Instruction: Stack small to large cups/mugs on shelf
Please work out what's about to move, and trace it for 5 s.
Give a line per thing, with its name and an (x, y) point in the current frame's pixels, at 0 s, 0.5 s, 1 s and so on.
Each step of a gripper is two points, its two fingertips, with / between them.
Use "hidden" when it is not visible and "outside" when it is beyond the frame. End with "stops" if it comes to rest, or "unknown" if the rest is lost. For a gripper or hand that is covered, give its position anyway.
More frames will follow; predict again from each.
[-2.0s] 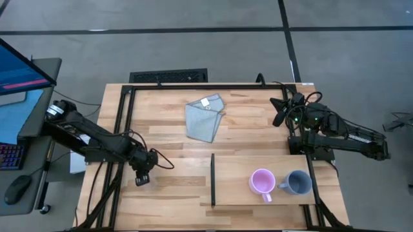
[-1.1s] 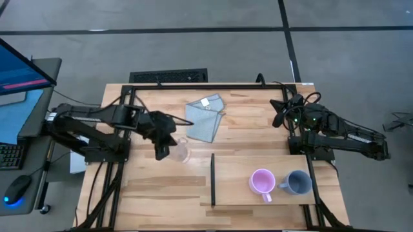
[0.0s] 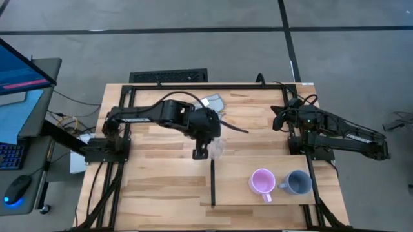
clear glass mug: (216, 148) (222, 148) (227, 160) (229, 168) (229, 169) (229, 169) (229, 170) (228, 172) stops
robot's left gripper: (213, 140)/(213, 140) (221, 136)/(221, 136) (227, 153)/(227, 153) (227, 158)/(227, 158) (227, 160)/(227, 160) (227, 162)/(227, 162) (229, 162)/(229, 163) (228, 163)/(228, 165) (229, 168)/(228, 170) (229, 167)/(228, 172) (233, 168)/(232, 174)

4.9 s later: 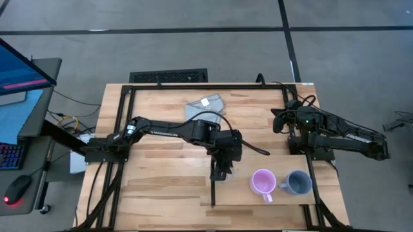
robot's left gripper: (232, 168)/(231, 174) (236, 170)/(235, 175) (238, 170)/(237, 175) (242, 167)/(240, 172) (242, 142)/(240, 148) (228, 111)/(228, 117) (203, 90)/(203, 96) (176, 90)/(178, 95) (162, 105)/(163, 109) (158, 109)/(158, 109) (161, 114)/(161, 114)
robot's right gripper: (271, 110)/(271, 110) (271, 110)/(271, 110) (271, 110)/(271, 110) (271, 110)/(271, 110) (270, 111)/(271, 111) (270, 111)/(271, 111) (270, 111)/(270, 110) (270, 110)/(270, 110) (269, 107)/(269, 107) (269, 107)/(269, 107) (263, 107)/(263, 107)

